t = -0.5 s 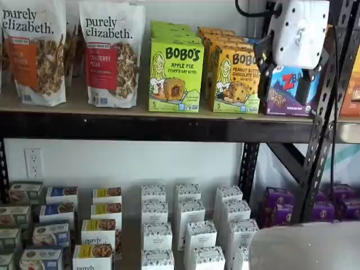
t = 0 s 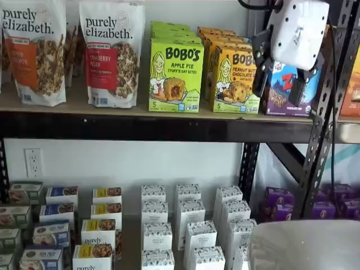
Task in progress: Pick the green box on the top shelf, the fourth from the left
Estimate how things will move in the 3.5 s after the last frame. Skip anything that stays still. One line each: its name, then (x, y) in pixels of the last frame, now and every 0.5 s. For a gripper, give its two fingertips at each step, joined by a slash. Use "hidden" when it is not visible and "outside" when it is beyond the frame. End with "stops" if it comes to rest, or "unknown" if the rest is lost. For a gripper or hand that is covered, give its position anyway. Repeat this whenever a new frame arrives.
white gripper with black fingers: (257, 96)/(294, 105) (250, 94)/(286, 102) (242, 92)/(277, 101) (231, 93)/(267, 101) (220, 96)/(255, 102) (212, 92)/(247, 98) (206, 83)/(240, 90) (202, 77)/(236, 84)

